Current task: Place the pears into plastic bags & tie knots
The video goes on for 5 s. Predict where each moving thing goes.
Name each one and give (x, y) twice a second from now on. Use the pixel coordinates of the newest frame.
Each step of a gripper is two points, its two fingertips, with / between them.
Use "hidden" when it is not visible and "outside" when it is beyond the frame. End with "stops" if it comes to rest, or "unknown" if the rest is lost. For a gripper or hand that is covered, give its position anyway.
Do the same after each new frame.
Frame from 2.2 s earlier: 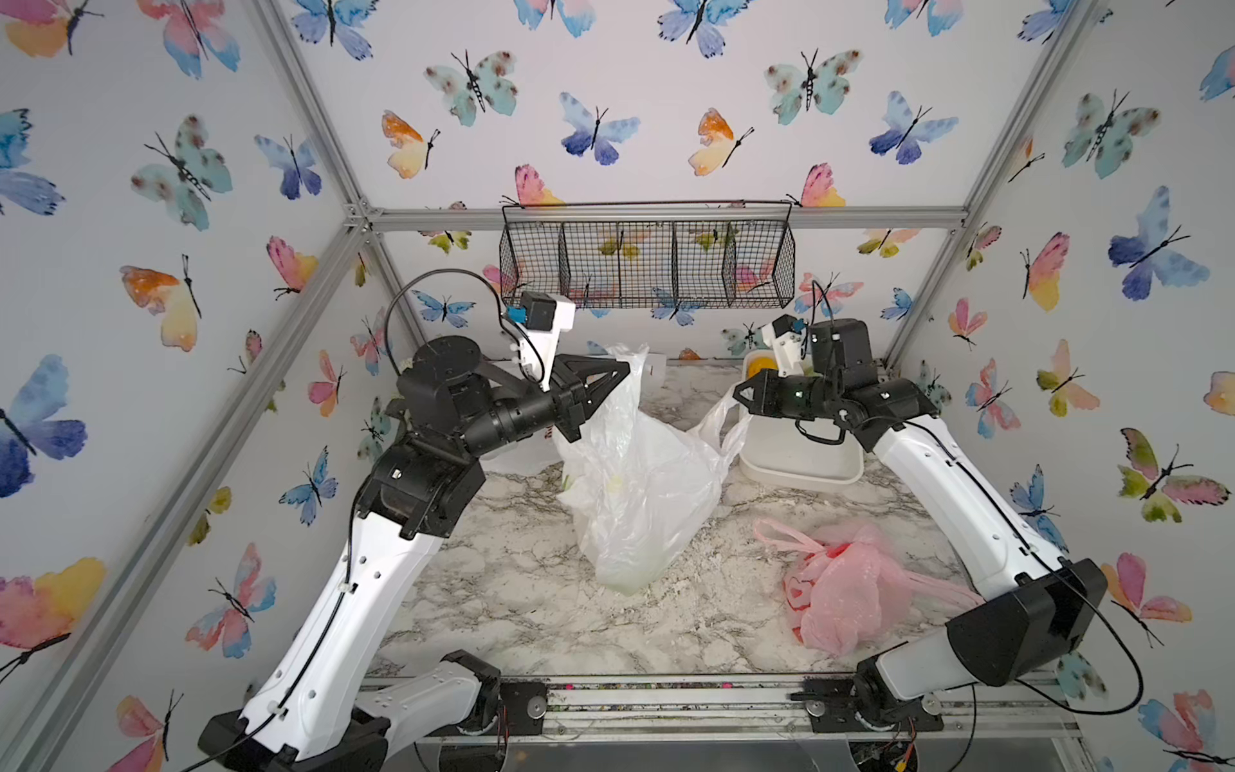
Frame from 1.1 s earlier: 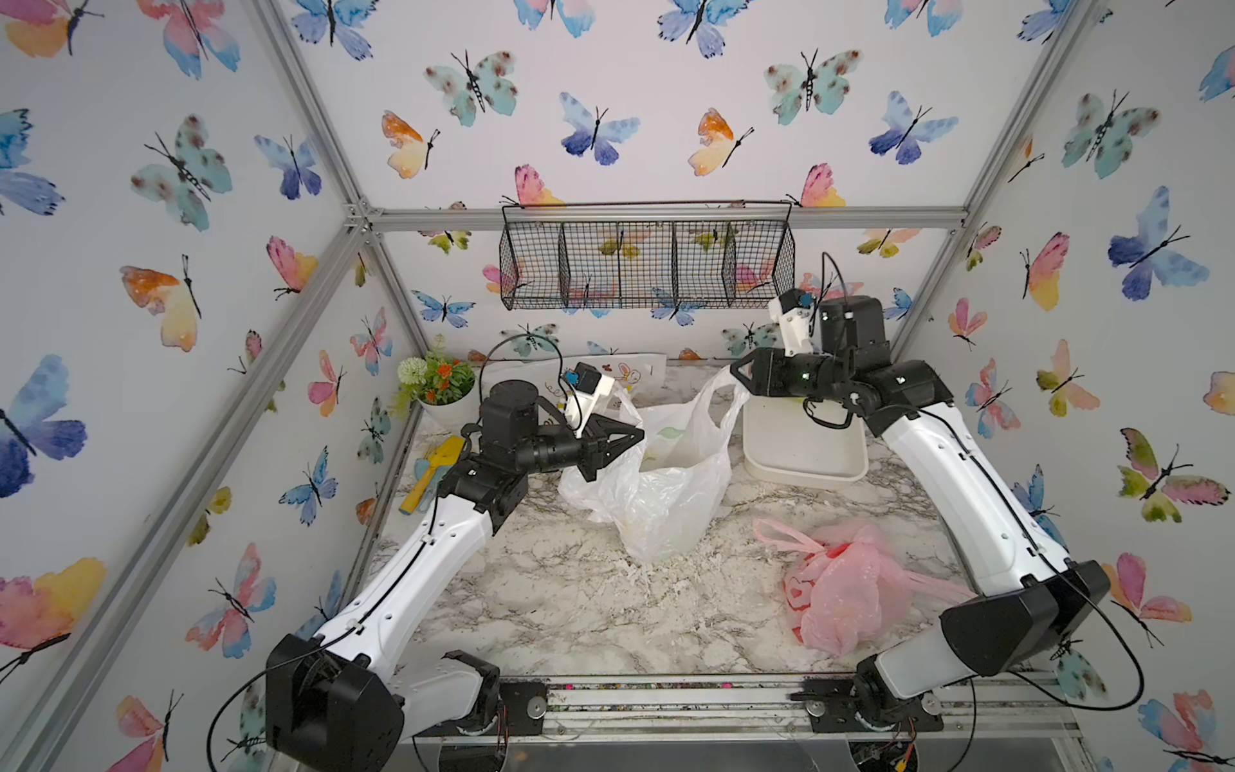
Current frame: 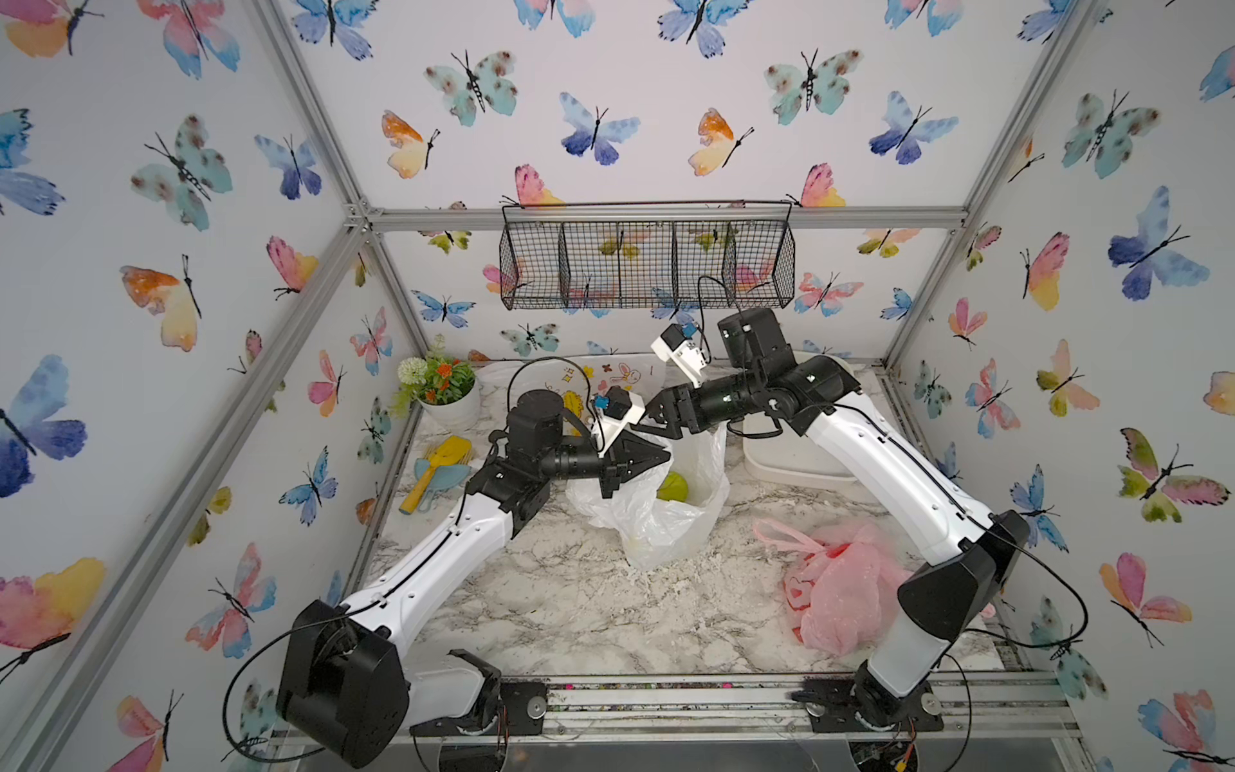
white plastic bag: (656, 494) (666, 481) (676, 466) (677, 463) (676, 463) (662, 463) (645, 468) (632, 476) stops
robot's left gripper: (668, 453)/(668, 455) (652, 437)/(661, 456) (560, 482)/(578, 481) (597, 514)/(612, 509) (613, 501)/(620, 498) (546, 509)/(547, 508) (501, 432)/(528, 423) (609, 396)/(648, 432) (621, 390)/(653, 433) (640, 426)/(651, 444) (632, 425)/(634, 427)
robot's right gripper: (629, 427)/(647, 420) (644, 414)/(647, 413) (679, 385)/(682, 385) (681, 383)/(683, 383) (681, 382)/(683, 382) (736, 369)/(736, 369) (678, 382)/(678, 382) (640, 390)/(640, 390) (628, 396)/(628, 396) (622, 392)/(622, 392) (627, 379)/(634, 373)

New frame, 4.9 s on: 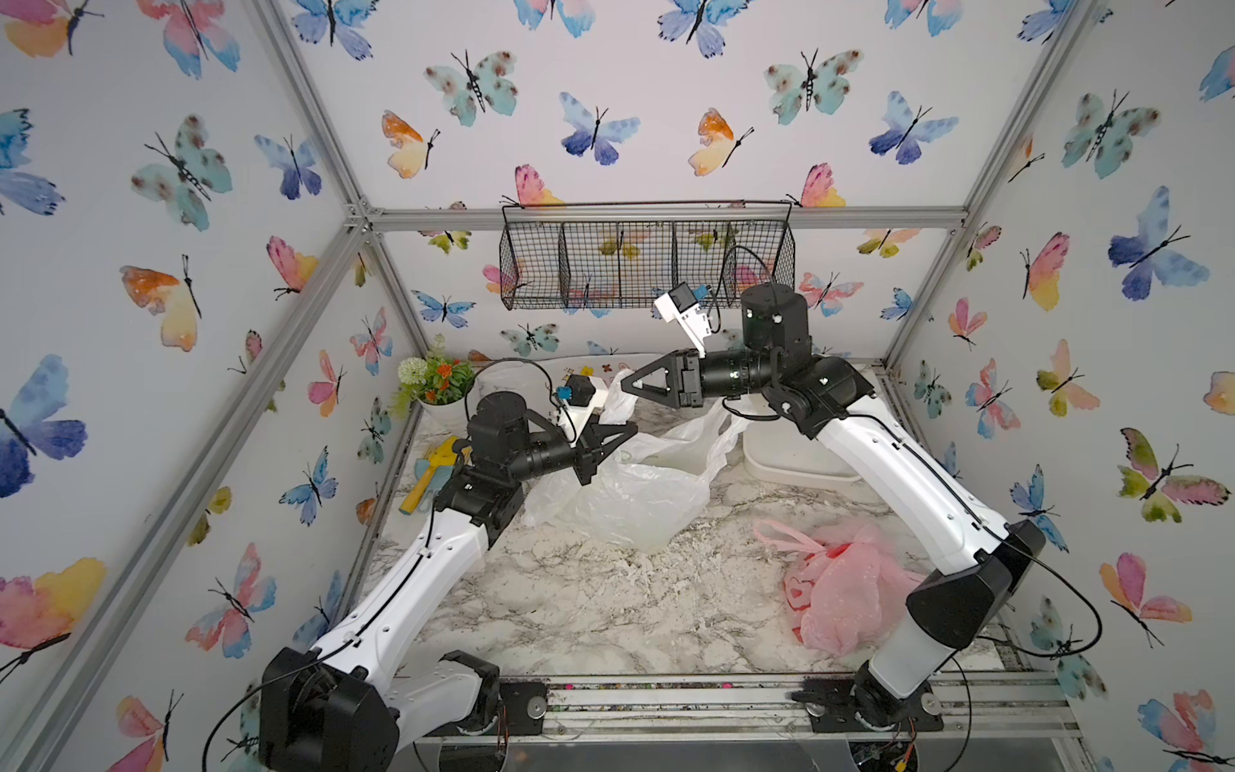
white plastic bag: (635, 477) (625, 475) (620, 475) (619, 476) (621, 475) (621, 478) (631, 499) stops
robot's left gripper: (634, 426)/(635, 428) (612, 416)/(613, 418) (612, 416)/(614, 417) (613, 417)/(614, 418) (615, 420)/(617, 421) (626, 417)/(627, 418) (663, 465)/(665, 466) (647, 453)/(653, 461) (644, 457)/(652, 469) (635, 442)/(647, 460) (643, 449)/(644, 451)
robot's right gripper: (621, 388)/(625, 384) (753, 396)/(781, 389) (691, 446)/(721, 426) (671, 437)/(705, 419) (674, 418)/(693, 404) (675, 425)/(675, 425) (654, 437)/(654, 437) (651, 453)/(652, 452) (646, 466)/(647, 465) (643, 478)/(643, 475) (641, 483)/(647, 462)

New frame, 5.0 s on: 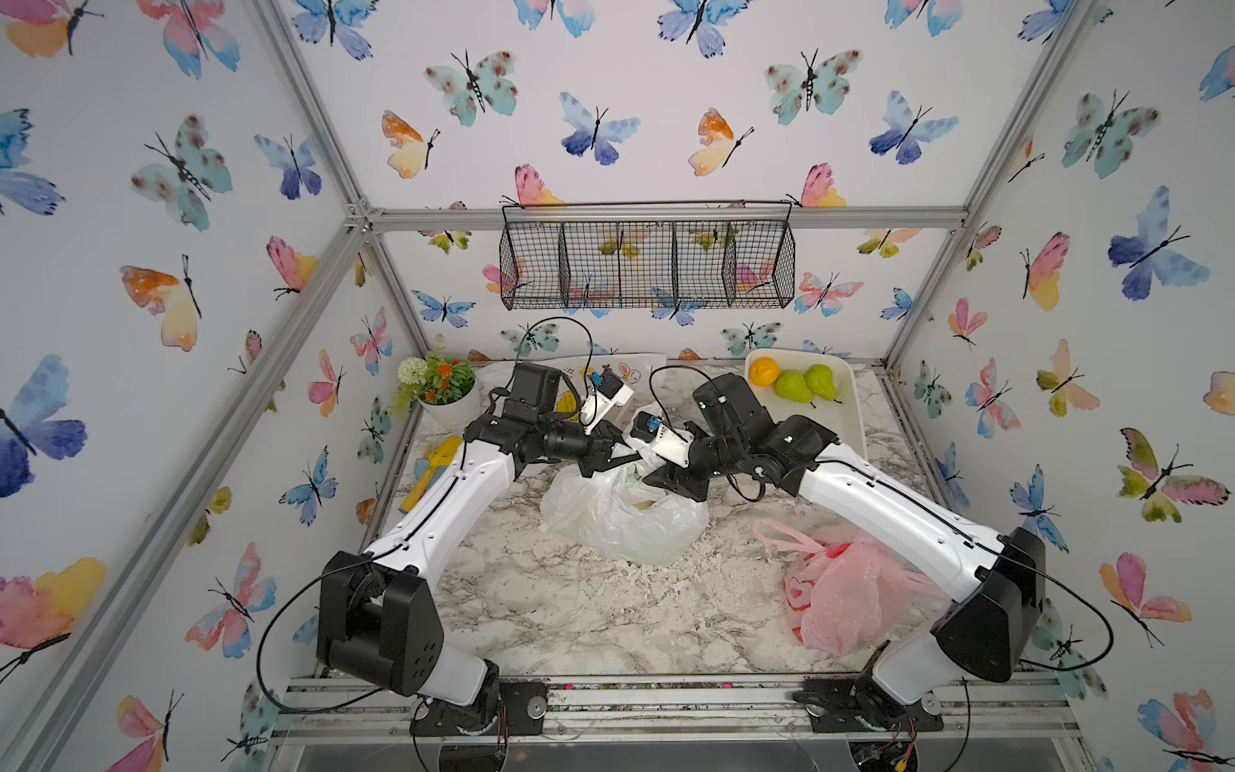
robot's right gripper: (641, 483)/(647, 462) (647, 475)/(657, 452) (639, 456)/(640, 453) (633, 462)/(634, 460) (631, 463)/(632, 462) (631, 470)/(634, 462) (665, 406)/(682, 393) (634, 404)/(656, 400) (619, 405)/(636, 403) (646, 413)/(647, 413) (675, 398)/(675, 398)

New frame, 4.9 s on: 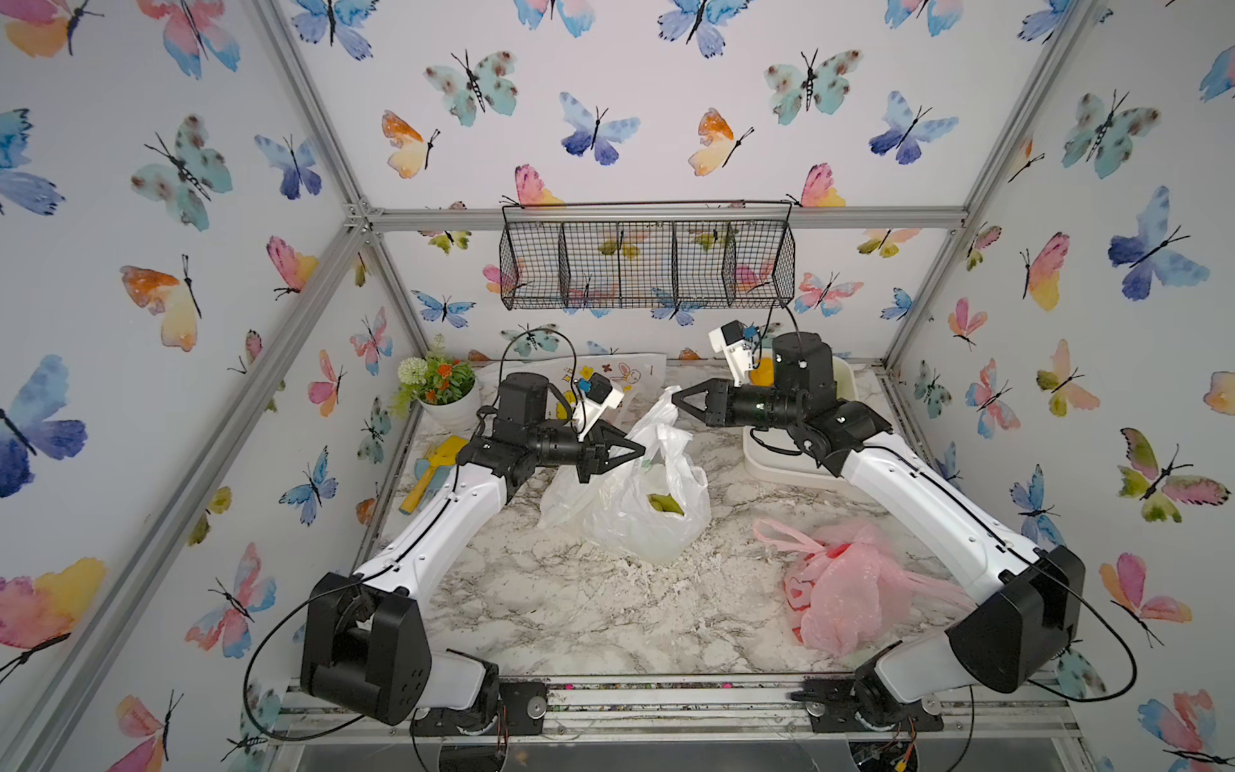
robot's right gripper: (673, 399)/(673, 399) (688, 401)/(706, 400) (691, 480)/(712, 453) (661, 483)/(678, 451) (669, 466)/(670, 462) (668, 456)/(668, 456) (655, 459)/(655, 458) (650, 465)/(650, 465) (664, 461)/(677, 442) (668, 405)/(684, 401) (671, 409)/(671, 409)

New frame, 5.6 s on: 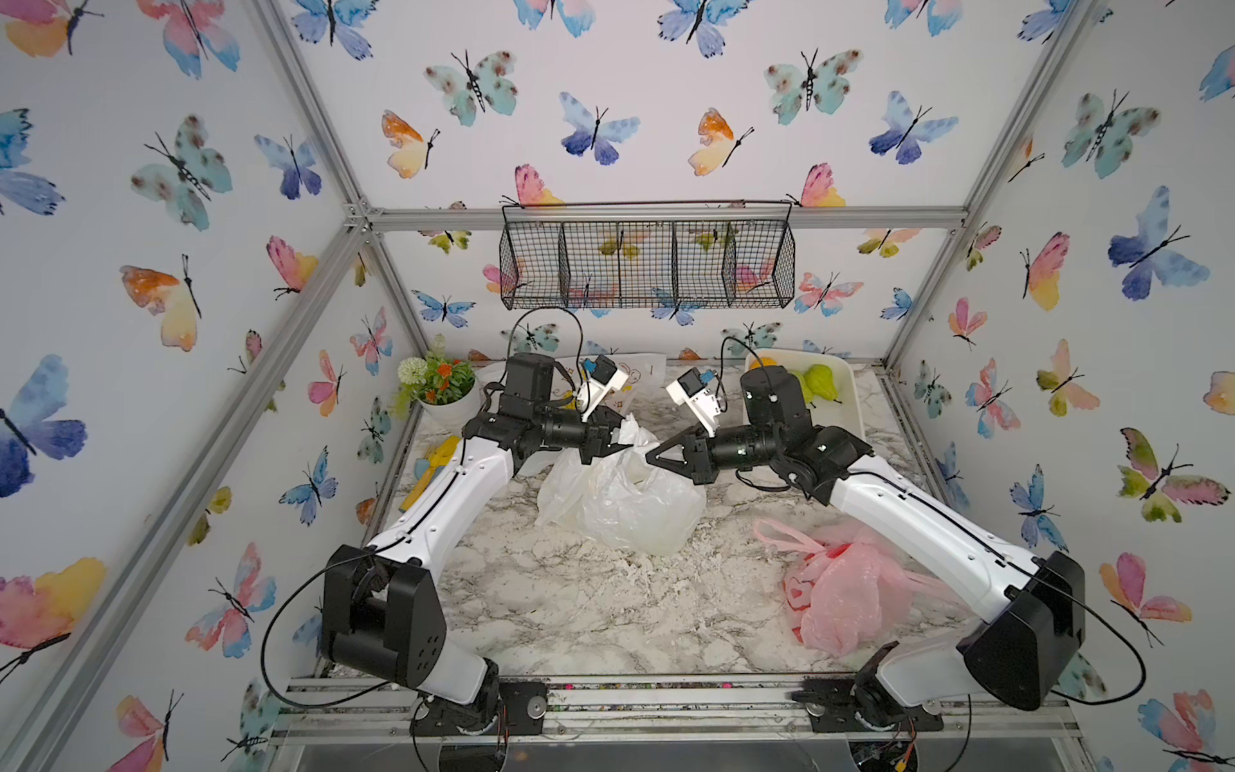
robot's left gripper: (644, 432)/(645, 433) (636, 438)/(640, 445) (610, 436)/(617, 451) (627, 440)/(634, 466) (639, 440)/(647, 458) (635, 441)/(636, 443) (634, 441)/(635, 442) (636, 441)/(636, 443) (636, 441)/(636, 444) (584, 449)/(601, 470) (618, 463)/(623, 472)
robot's right gripper: (644, 463)/(644, 463) (625, 474)/(626, 474) (628, 475)/(628, 475) (627, 476)/(627, 476) (627, 475)/(627, 475) (623, 477)/(630, 471) (653, 444)/(667, 427) (632, 463)/(645, 443) (628, 456)/(634, 446) (638, 458)/(639, 458) (637, 444)/(637, 444)

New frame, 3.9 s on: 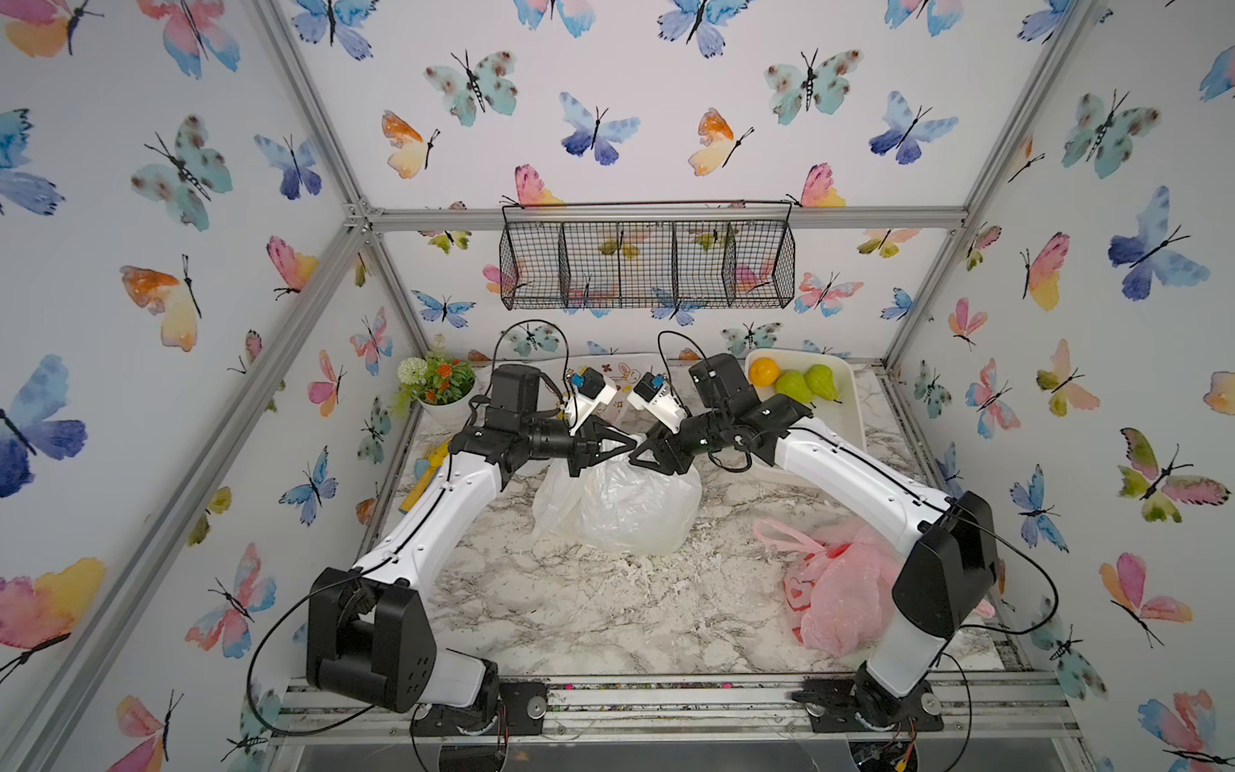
white plastic bag: (621, 502) (626, 498) (630, 495) (640, 511) (649, 525) (646, 528) (654, 533) (648, 539) stops
robot's left gripper: (636, 442)/(636, 444) (595, 441)/(609, 461) (608, 456)/(619, 470) (662, 489)/(663, 492) (677, 497)/(683, 514) (627, 449)/(637, 464) (667, 470)/(671, 479) (650, 471)/(659, 484) (615, 472)/(627, 488) (642, 473)/(649, 484) (634, 471)/(647, 488)
robot's right gripper: (628, 459)/(637, 445) (636, 461)/(637, 461) (637, 450)/(637, 450) (648, 435)/(649, 434) (645, 441)/(645, 440) (643, 446)/(643, 446) (639, 448)/(642, 441) (636, 463)/(636, 461) stops

